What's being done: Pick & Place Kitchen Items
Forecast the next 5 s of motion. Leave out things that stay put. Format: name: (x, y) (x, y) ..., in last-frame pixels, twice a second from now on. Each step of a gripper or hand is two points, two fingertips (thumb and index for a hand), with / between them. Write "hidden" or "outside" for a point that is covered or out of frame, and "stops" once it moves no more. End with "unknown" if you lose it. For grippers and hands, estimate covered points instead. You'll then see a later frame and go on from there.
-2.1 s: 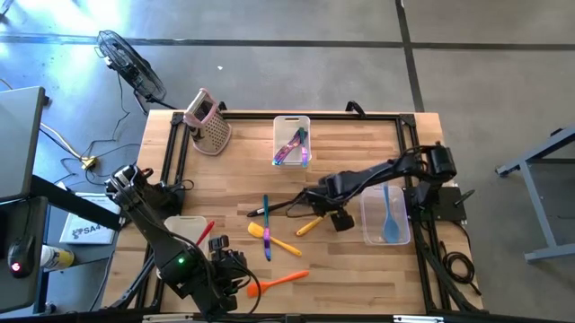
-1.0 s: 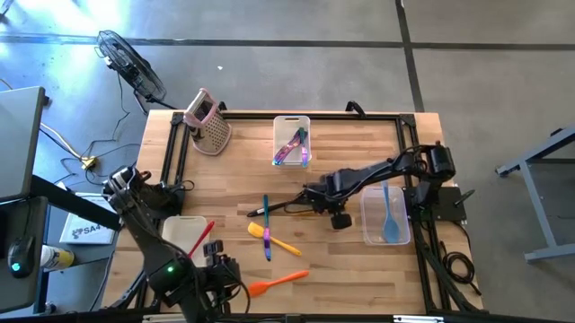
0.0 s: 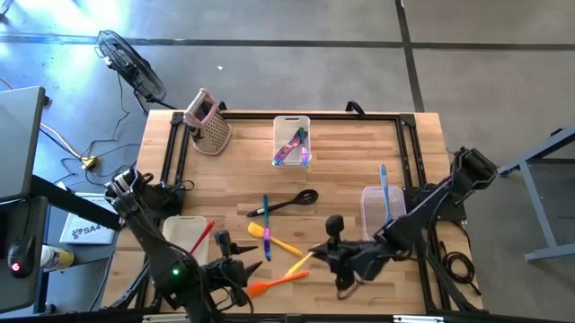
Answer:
yellow silicone spatula: (302, 261) (306, 275) (306, 279) (307, 277) (306, 274) (298, 269) (267, 259) hidden hidden hidden (183, 253)
robot's left gripper: (258, 247)/(262, 261) (290, 281)/(291, 297) (310, 276)/(310, 293) (313, 280)/(313, 293) (311, 282)/(311, 284) (307, 277)/(307, 279) (267, 253)/(267, 255) (214, 246)/(215, 247) (196, 248)/(197, 249) (184, 236)/(185, 236) (185, 246)/(186, 247)
robot's right gripper: (310, 252)/(310, 251) (309, 266)/(309, 265) (309, 271)/(308, 270) (309, 271)/(309, 270) (309, 274)/(307, 269) (310, 265)/(309, 252) (334, 266)/(334, 253) (331, 251)/(332, 239) stops

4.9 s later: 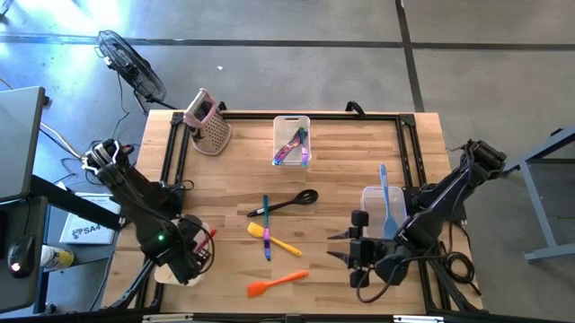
robot's left gripper: (188, 247)/(189, 248) (186, 246)/(190, 250) (199, 245)/(203, 249) (238, 219)/(244, 221) (261, 219)/(266, 221) (265, 220)/(270, 222) (266, 217)/(271, 219) (271, 217)/(275, 220) (266, 219)/(271, 221) stops

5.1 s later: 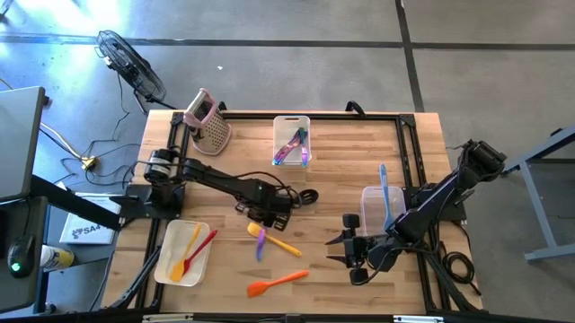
iridescent table knife: (264, 229) (261, 228) (260, 227) (263, 223) (269, 217) (284, 165) (294, 140) (299, 130) (294, 133) (288, 137) (295, 133)
robot's left gripper: (264, 221)/(269, 223) (261, 224)/(266, 226) (262, 224)/(264, 225) (265, 228)/(267, 229) (275, 216)/(277, 217) (296, 159)/(298, 160) (301, 120)/(302, 121) (306, 125)/(307, 126) (301, 128)/(302, 129) (295, 133)/(296, 134) (297, 134)/(298, 134)
robot's right gripper: (327, 257)/(326, 246) (327, 257)/(326, 246) (327, 257)/(326, 246) (328, 257)/(327, 246) (330, 268)/(327, 257) (339, 287)/(335, 275) (337, 279)/(335, 267) (336, 253)/(335, 242) (329, 241)/(328, 230) (326, 238)/(324, 228) (325, 240)/(323, 230)

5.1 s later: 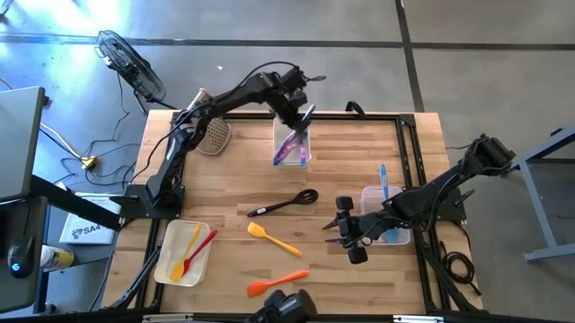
iridescent table knife: (297, 132) (315, 128) (318, 111) (318, 90) (287, 109) (242, 140) (264, 135) (284, 127) (290, 127) (292, 134) (294, 140)
robot's left gripper: (301, 130)/(302, 131) (323, 121)/(324, 122) (318, 121)/(319, 123) (324, 85)/(325, 87) (293, 110)/(293, 112) (240, 136)/(241, 139) (260, 129)/(261, 131) (287, 117)/(288, 119) (300, 119)/(301, 121) (301, 130)/(302, 131) (303, 138)/(304, 141)
robot's right gripper: (325, 241)/(323, 230) (327, 242)/(325, 232) (335, 249)/(332, 239) (337, 252)/(334, 242) (339, 254)/(336, 244) (338, 259)/(334, 249) (338, 261)/(335, 250) (338, 253)/(335, 243) (335, 249)/(333, 238) stops

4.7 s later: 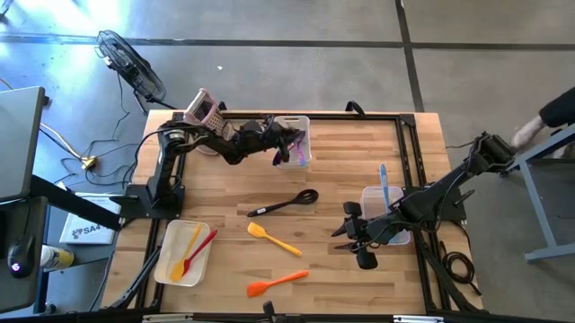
passerby's left hand: outside outside outside outside outside outside outside outside outside (539, 27)/(538, 35) (491, 41)/(489, 48)
robot's left gripper: (301, 132)/(302, 135) (303, 138)/(304, 141) (303, 140)/(305, 143) (304, 140)/(306, 149) (306, 136)/(307, 147) (309, 146)/(307, 159) (289, 176)/(288, 189) (284, 191)/(285, 203) (283, 201)/(284, 212) (279, 198)/(281, 208) (278, 201)/(279, 203)
robot's right gripper: (334, 248)/(332, 237) (335, 248)/(333, 238) (335, 248)/(333, 238) (335, 248)/(333, 238) (336, 250)/(334, 240) (338, 253)/(335, 243) (339, 254)/(336, 244) (339, 255)/(336, 244) (338, 256)/(335, 246) (338, 259)/(335, 248) (338, 261)/(335, 251)

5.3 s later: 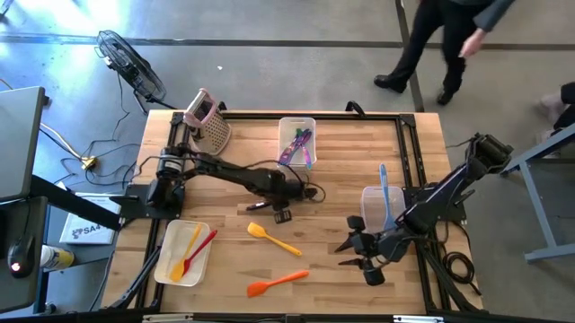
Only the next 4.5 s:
black slotted spoon: (283, 200) (285, 203) (315, 236) (323, 267) (329, 275) (330, 268) (328, 264) (330, 265) (350, 253) (375, 216)
passerby's left hand: (462, 49)/(460, 57) (378, 35)/(379, 41) (289, 13)/(292, 20) outside outside outside (46, 27)/(52, 33) (22, 54)/(31, 59) outside outside
robot's left gripper: (278, 203)/(279, 205) (283, 198)/(284, 200) (310, 232)/(310, 235) (319, 261)/(319, 264) (326, 269)/(326, 272) (326, 262)/(325, 265) (328, 259)/(327, 263) (326, 258)/(325, 265) (307, 248)/(305, 259) (286, 250)/(286, 260)
robot's right gripper: (338, 264)/(336, 253) (336, 260)/(334, 249) (342, 277)/(338, 266) (343, 288)/(339, 275) (333, 276)/(331, 263) (331, 280)/(327, 267) (328, 281)/(324, 271) (323, 273)/(322, 270) (330, 264)/(330, 262) (358, 216)/(359, 213)

